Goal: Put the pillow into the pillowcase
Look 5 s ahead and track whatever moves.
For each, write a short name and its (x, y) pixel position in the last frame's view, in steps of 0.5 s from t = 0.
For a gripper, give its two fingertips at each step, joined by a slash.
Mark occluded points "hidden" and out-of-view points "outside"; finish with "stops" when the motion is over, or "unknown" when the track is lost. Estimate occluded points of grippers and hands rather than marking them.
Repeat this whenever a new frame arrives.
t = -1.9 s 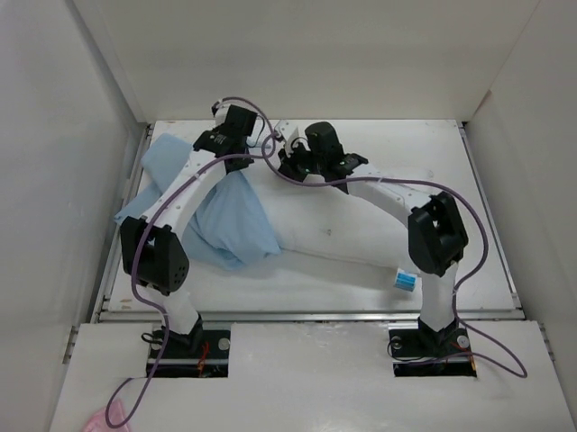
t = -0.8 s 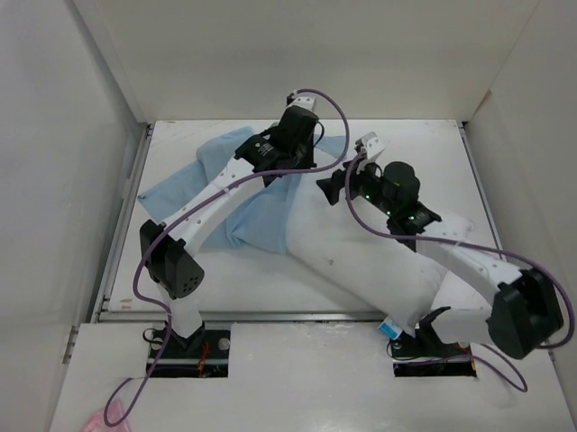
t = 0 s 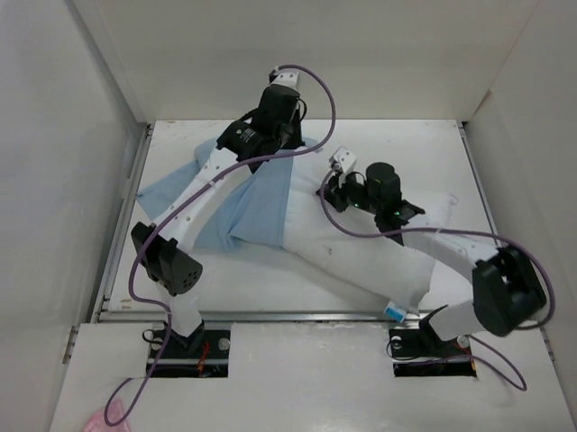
white pillow: (341, 227) (347, 227) (353, 229) (357, 230) (355, 225) (347, 212) (348, 204) (350, 205) (320, 200) (297, 198) (293, 217)
light blue pillowcase: (236, 193) (281, 157) (291, 152) (298, 150) (301, 147) (296, 135) (290, 135) (287, 145) (252, 166) (232, 161) (227, 151)
robot's left gripper: (297, 135)/(299, 135) (372, 176)/(374, 177) (349, 181)/(385, 188) (253, 190)/(290, 184) (228, 213)/(261, 202) (244, 218)/(275, 212) (263, 182)/(293, 179) (308, 191)/(309, 192) (301, 234)/(303, 234) (312, 263)/(313, 264) (260, 239)/(293, 235)
robot's right gripper: (316, 190)/(316, 190) (336, 181)/(336, 181) (345, 182)/(360, 179) (354, 169)/(385, 160) (310, 207)/(318, 200) (343, 156)/(343, 156) (339, 160)/(339, 160) (337, 167)/(337, 167) (316, 147)/(316, 147) (277, 161)/(292, 160) (291, 168)/(321, 160)

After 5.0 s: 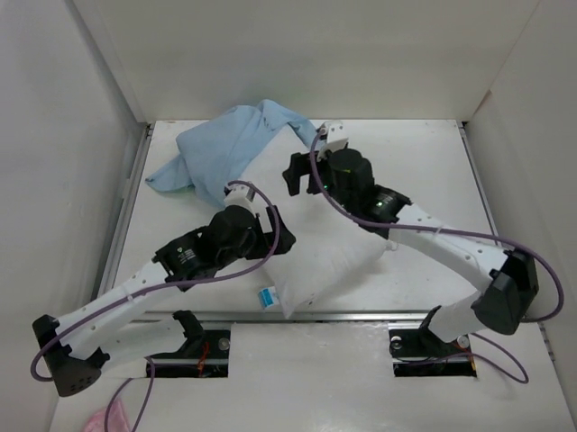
white pillow: (296, 216) (271, 231) (257, 237) (259, 231) (259, 229) (250, 209) (234, 177) (230, 172) (230, 167) (255, 163) (293, 172)
light blue pillowcase: (227, 151) (225, 152) (225, 154) (228, 154) (229, 155) (238, 154) (295, 162) (306, 161) (307, 153) (328, 149) (359, 169)
robot's left gripper: (262, 242)/(295, 238) (262, 201)/(297, 192) (251, 197)/(285, 188) (261, 197)/(291, 191) (268, 193)/(271, 192) (259, 178)/(262, 177) (251, 173)/(254, 172) (242, 186)/(276, 183) (248, 194)/(279, 201) (282, 170)/(284, 170) (300, 142)/(303, 142)
robot's right gripper: (285, 171)/(315, 163) (306, 210)/(322, 205) (284, 228)/(301, 218) (348, 180)/(372, 180) (308, 160)/(324, 155) (303, 188)/(303, 188) (328, 234)/(329, 233) (315, 218)/(331, 204) (307, 203)/(318, 195) (311, 166)/(311, 166) (293, 158)/(293, 158)

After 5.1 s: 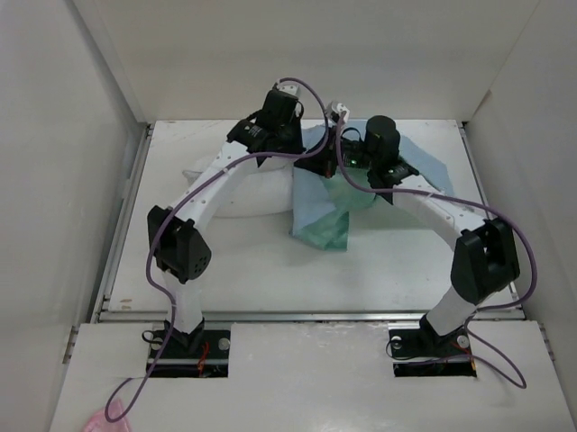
white pillow: (293, 175) (293, 192) (296, 202) (305, 213) (326, 233) (334, 228) (328, 223) (330, 206) (335, 205) (317, 194) (295, 186)
light blue pillowcase: (360, 178) (366, 189) (374, 196) (371, 193) (329, 154) (292, 150) (297, 154) (289, 145) (287, 139) (270, 148) (257, 156)
robot's left gripper: (302, 148)/(304, 148) (299, 159)/(331, 156) (257, 135)/(293, 129) (266, 188)/(273, 186) (283, 223)/(310, 224) (233, 232)/(264, 219) (223, 247)/(253, 232) (247, 231)/(276, 221) (280, 211)/(292, 207) (276, 210)/(277, 210) (261, 222)/(262, 221)
robot's right gripper: (292, 164)/(292, 164) (294, 199)/(296, 182) (351, 207)/(377, 201) (346, 234)/(374, 237) (361, 179)/(392, 181) (294, 221)/(319, 202) (297, 220)/(297, 220) (323, 182)/(323, 181) (321, 179)/(321, 179) (308, 163)/(308, 163) (294, 136)/(294, 136)

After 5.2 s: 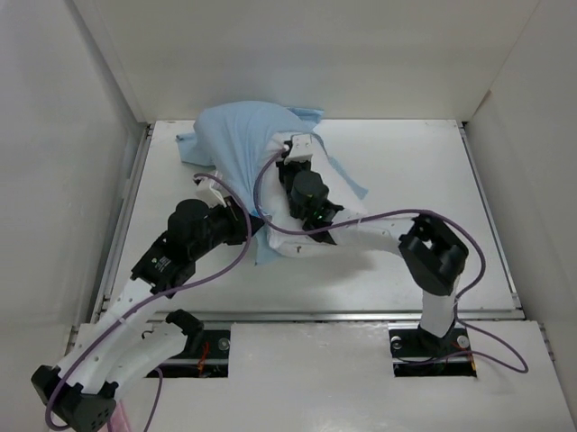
white pillow: (288, 185) (285, 207) (279, 211) (272, 211) (266, 209) (269, 205) (277, 194) (292, 181) (296, 188) (296, 200) (296, 192)
light blue pillowcase: (255, 158) (243, 163) (239, 167) (251, 166) (275, 159) (274, 156) (292, 161) (348, 179) (372, 186) (366, 188) (371, 187)
robot's left gripper: (262, 221)/(263, 221) (236, 245)/(265, 237) (235, 216)/(267, 204) (243, 209)/(276, 200) (247, 180)/(283, 178) (276, 183)/(308, 186) (286, 177)/(288, 177) (291, 152)/(293, 152) (309, 180)/(315, 179) (253, 188)/(287, 180) (275, 187)/(277, 187)
robot's right gripper: (289, 145)/(289, 145) (249, 178)/(274, 163) (294, 159)/(318, 148) (285, 218)/(303, 206) (337, 183)/(369, 178) (338, 190)/(365, 187) (320, 184)/(320, 184) (328, 217)/(328, 217) (318, 234)/(331, 226) (324, 174)/(351, 166) (333, 171)/(333, 171)

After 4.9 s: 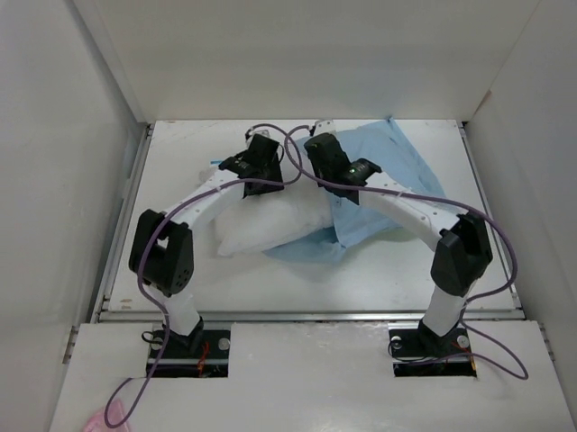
white pillow: (296, 194) (296, 187) (285, 186) (304, 200) (308, 198) (312, 189) (318, 169) (320, 161) (322, 166) (336, 180) (378, 194)
light blue pillowcase: (371, 186) (370, 189) (347, 208) (362, 206) (363, 206) (365, 204) (371, 210) (379, 215) (389, 219) (403, 207) (424, 201)
robot's left gripper: (264, 189)/(278, 187) (285, 175)/(288, 175) (273, 164)/(275, 163) (261, 194)/(291, 183) (188, 226)/(212, 199) (178, 248)/(202, 218) (221, 235)/(248, 214) (257, 210)/(279, 193) (297, 219)/(310, 212) (276, 201)/(277, 200) (233, 204)/(235, 204)
robot's right gripper: (326, 172)/(335, 169) (299, 141)/(299, 141) (280, 165)/(280, 165) (289, 213)/(311, 201) (237, 206)/(260, 180) (252, 203)/(252, 203) (307, 111)/(307, 111) (308, 110)/(308, 110) (307, 115)/(307, 115) (311, 151)/(311, 151) (332, 201)/(332, 201)

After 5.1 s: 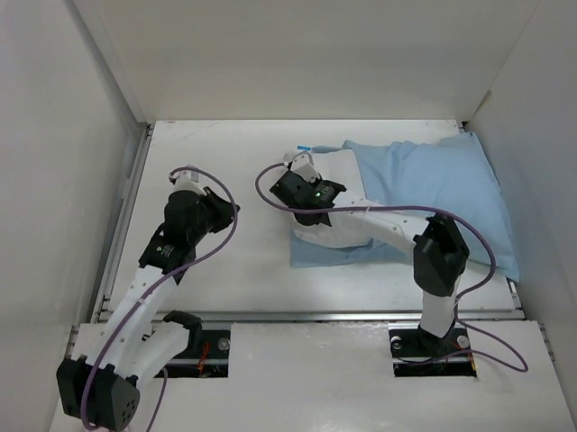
white pillow: (386, 196) (377, 199) (382, 199) (388, 198) (366, 203) (363, 212) (360, 214) (359, 210) (350, 202) (325, 194) (326, 193)
light blue pillowcase: (427, 201) (428, 201) (430, 201) (433, 201) (423, 214) (420, 220) (407, 216) (389, 194) (361, 169) (313, 160) (315, 159)
robot's left gripper: (236, 206)/(238, 206) (262, 189)/(282, 184) (300, 198)/(308, 197) (310, 196)/(312, 196) (305, 195)/(306, 195) (288, 202)/(291, 202) (254, 186)/(284, 179) (288, 182)/(290, 182) (304, 240)/(305, 240) (243, 234)/(274, 223) (241, 238)/(269, 229)
robot's right gripper: (329, 199)/(330, 199) (331, 206)/(355, 200) (369, 208)/(381, 207) (362, 202)/(362, 202) (297, 201)/(297, 201) (283, 207)/(307, 191) (369, 206)/(401, 216) (369, 213)/(399, 224) (343, 180)/(374, 177) (319, 198)/(353, 187) (302, 241)/(321, 233)

